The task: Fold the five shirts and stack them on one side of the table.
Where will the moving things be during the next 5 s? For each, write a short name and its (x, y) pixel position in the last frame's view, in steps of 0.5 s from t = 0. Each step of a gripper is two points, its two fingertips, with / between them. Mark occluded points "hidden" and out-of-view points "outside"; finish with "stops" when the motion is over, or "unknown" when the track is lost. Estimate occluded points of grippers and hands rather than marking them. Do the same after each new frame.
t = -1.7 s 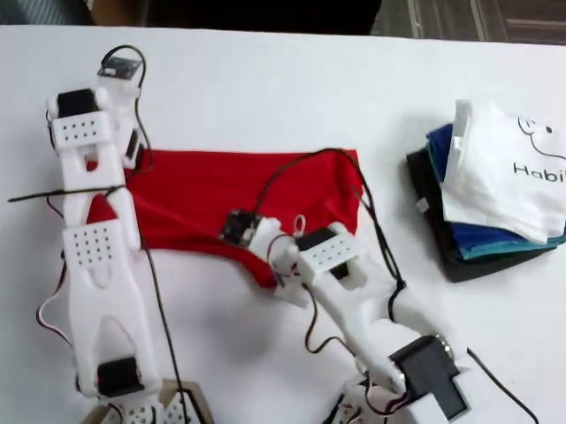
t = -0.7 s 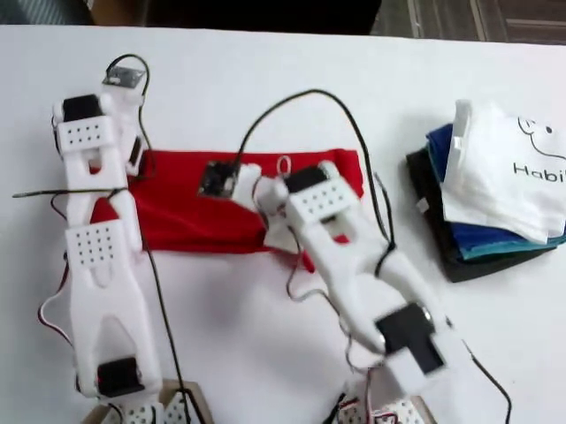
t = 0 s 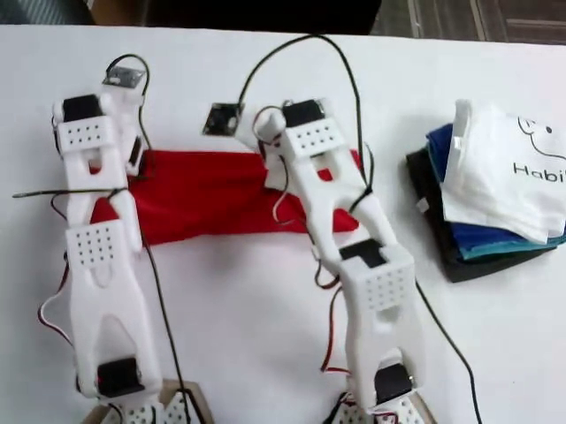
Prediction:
red shirt: (225, 196) (225, 197) (225, 197) (225, 198) (225, 198) (226, 200) (231, 215) (235, 220) (239, 224) stops
right gripper: (279, 181)/(285, 176) (279, 182)/(285, 176) (279, 182)/(286, 176) (281, 188)/(288, 182) (285, 207)/(292, 200) (284, 210)/(292, 202) (281, 249)/(291, 238) (272, 249)/(286, 231) (263, 251)/(280, 228) (256, 264)/(273, 241) (259, 275)/(277, 251)

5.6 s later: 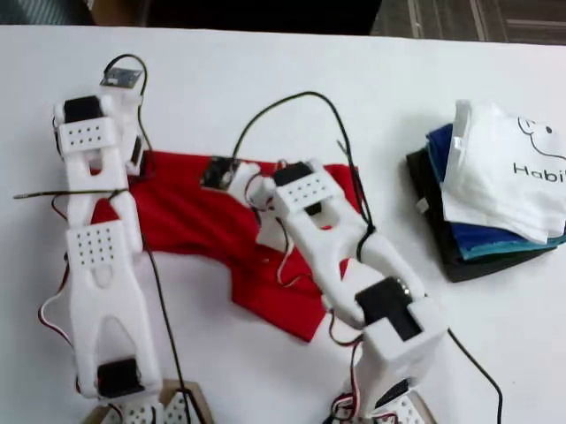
red shirt: (239, 224) (239, 224) (239, 224) (239, 224) (239, 224) (239, 224) (239, 224) (238, 224) (236, 220) (233, 216) (231, 211)
right gripper: (267, 243)/(284, 220) (281, 296)/(297, 272) (270, 272)/(286, 248) (264, 292)/(278, 267) (255, 311)/(266, 286) (252, 324)/(261, 302) (251, 319)/(257, 307) (260, 293)/(265, 287) (267, 257)/(273, 251) (274, 221)/(280, 215) (283, 200)/(291, 193)

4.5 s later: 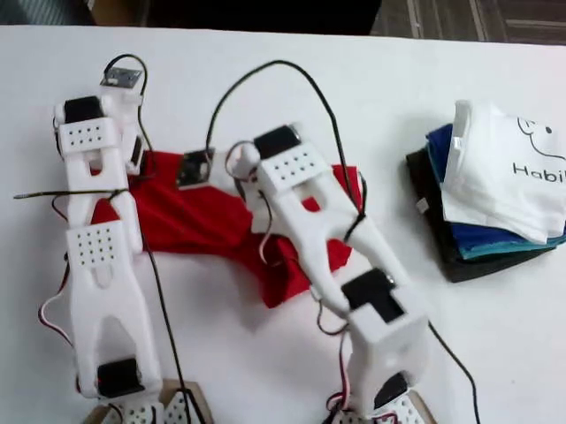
red shirt: (233, 216) (231, 211) (228, 206) (225, 202) stops
right gripper: (274, 221)/(280, 215) (283, 200)/(291, 193) (291, 179)/(302, 170) (301, 169)/(314, 158) (309, 203)/(323, 187) (292, 242)/(306, 226) (295, 220)/(306, 208) (306, 189)/(315, 180) (322, 201)/(331, 191) (321, 194)/(330, 185) (320, 187)/(329, 178)

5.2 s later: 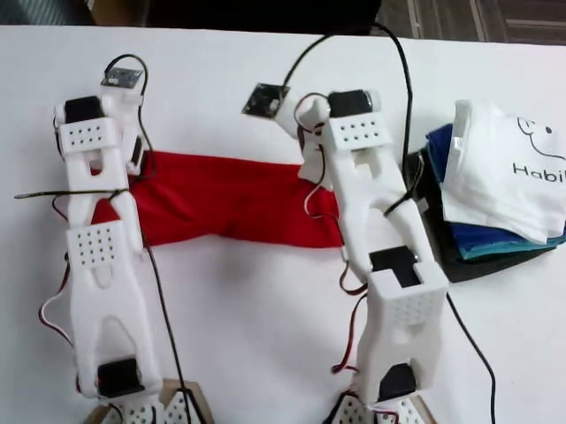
left gripper: (133, 186)/(127, 187) (133, 186)/(127, 187) (133, 186)/(127, 187) (133, 186)/(127, 187) (133, 186)/(127, 187) (133, 186)/(127, 187) (133, 186)/(127, 187) (133, 186)/(127, 187) (133, 186)/(127, 187) (122, 184)/(107, 185) (111, 188)/(84, 186)
right gripper: (319, 185)/(328, 176) (318, 193)/(327, 184) (317, 200)/(326, 192) (321, 205)/(330, 196) (327, 194)/(336, 186) (271, 190)/(278, 182) (252, 212)/(259, 205) (303, 225)/(310, 219) (313, 215)/(320, 209) (307, 216)/(314, 211) (302, 220)/(310, 216)

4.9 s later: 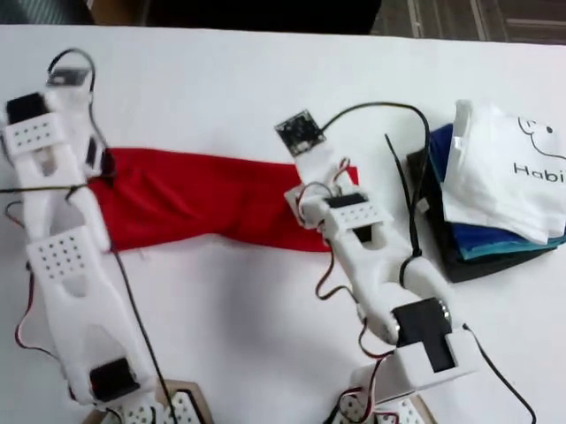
red shirt: (225, 201) (225, 201) (225, 201) (227, 201) (229, 201) (231, 203) (233, 204) (253, 203) (268, 202) stops
left gripper: (111, 182)/(86, 183) (108, 210)/(78, 198) (102, 204)/(80, 196) (109, 201)/(98, 197) (130, 192)/(123, 190) (159, 180)/(152, 177) (188, 167)/(181, 163) (261, 183)/(254, 179) (315, 191)/(304, 186) (300, 168)/(270, 160) (217, 159)/(188, 151)
right gripper: (302, 220)/(310, 216) (302, 220)/(310, 216) (302, 220)/(310, 216) (302, 220)/(310, 216) (320, 204)/(328, 200) (350, 178)/(359, 175) (380, 152)/(390, 149) (399, 145)/(409, 143) (415, 140)/(424, 138) (415, 140)/(424, 138) (387, 147)/(396, 145)

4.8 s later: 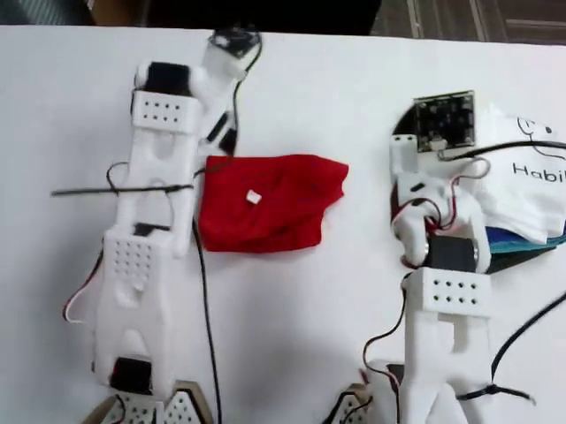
left gripper: (228, 154)/(196, 145) (200, 167)/(175, 161) (174, 165)/(157, 161) (151, 156)/(144, 156) (150, 163)/(143, 162) (149, 169)/(142, 169) stops
right gripper: (400, 140)/(409, 138) (367, 158)/(377, 155) (335, 164)/(345, 160) (311, 163)/(320, 159) (300, 167)/(309, 162) (290, 172)/(298, 166) (284, 177)/(292, 170) (287, 183)/(294, 177) (291, 187)/(299, 181) (300, 199)/(308, 193) (311, 210)/(319, 204)

